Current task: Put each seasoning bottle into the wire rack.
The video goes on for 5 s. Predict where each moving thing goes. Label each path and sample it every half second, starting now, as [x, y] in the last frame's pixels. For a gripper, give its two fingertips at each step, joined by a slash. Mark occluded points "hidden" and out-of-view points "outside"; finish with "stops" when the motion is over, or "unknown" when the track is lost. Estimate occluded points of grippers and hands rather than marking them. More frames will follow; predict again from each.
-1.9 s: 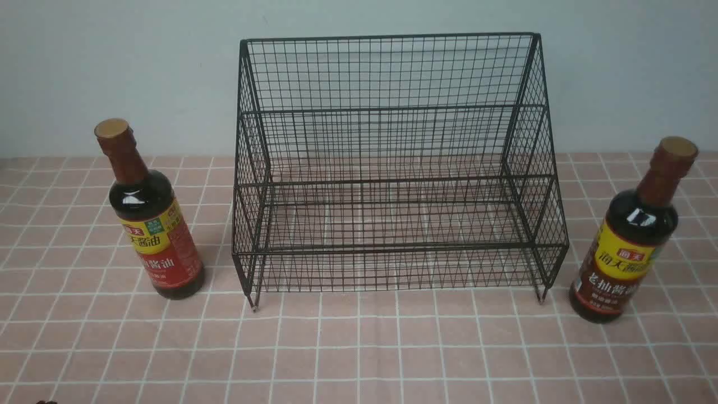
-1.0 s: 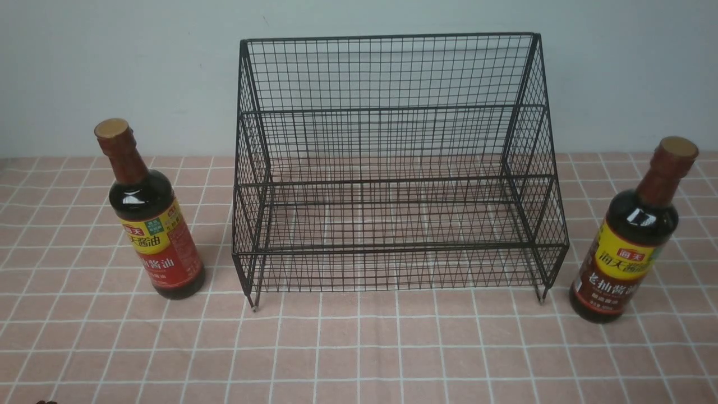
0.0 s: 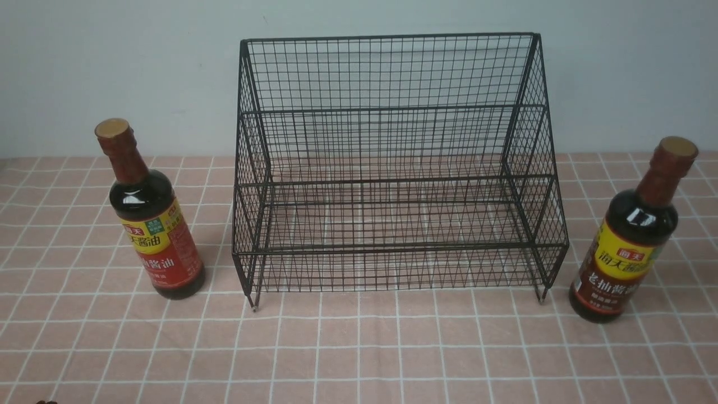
soy sauce bottle with brown label: [632, 233] [632, 233] [632, 233] [653, 203] [583, 22] [479, 73] [472, 109] [466, 135] [461, 146] stops
robot's right gripper: outside outside [627, 141]/[669, 139] [638, 123]/[668, 116] outside outside outside [443, 70]/[463, 61] outside outside outside

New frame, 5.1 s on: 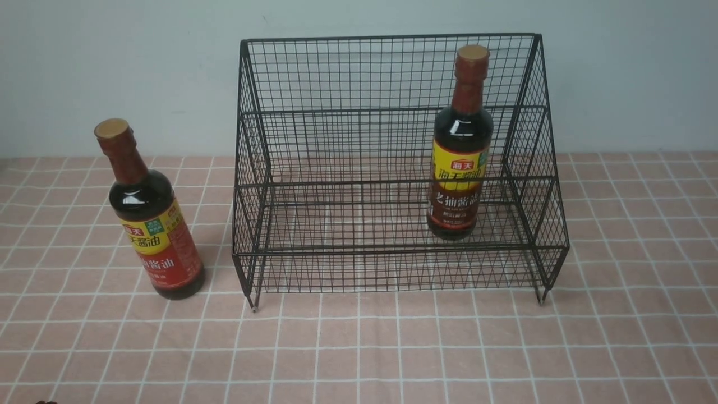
robot's left gripper: outside outside outside outside outside outside [31, 362]/[31, 362] outside [43, 95]/[97, 90] [103, 122]/[158, 116] [140, 141]/[164, 140]

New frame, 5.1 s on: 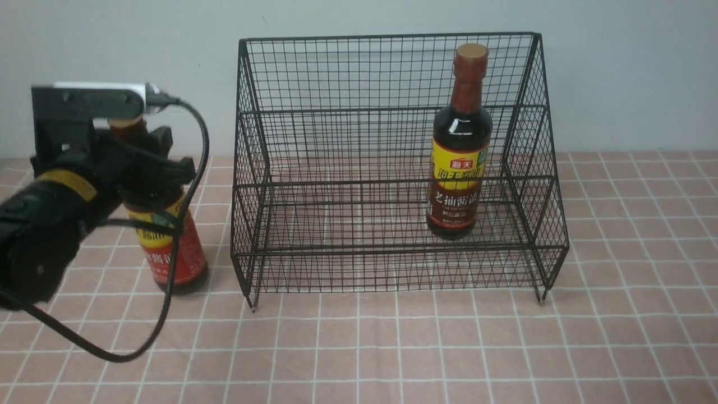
soy sauce bottle with red label: [158, 205] [146, 2] [302, 9] [299, 10] [296, 19] [297, 65] [301, 107] [301, 113] stops
robot's left gripper: [143, 135]/[167, 135] outside outside outside outside outside [304, 38]/[326, 39] [296, 46]/[331, 47] outside outside outside

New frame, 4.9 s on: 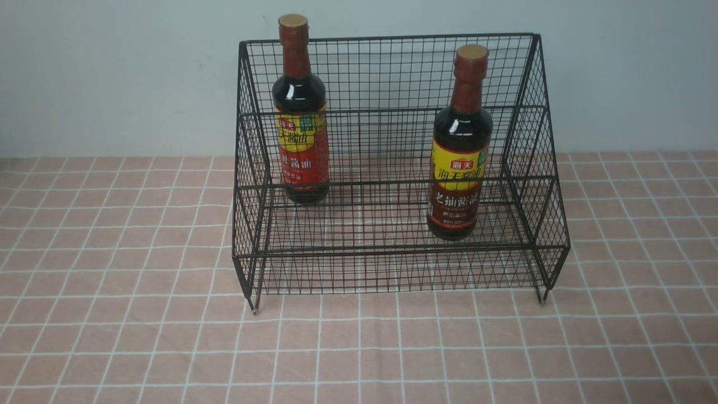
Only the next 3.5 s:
robot's left gripper: outside outside outside [31, 396]/[31, 396] outside stops

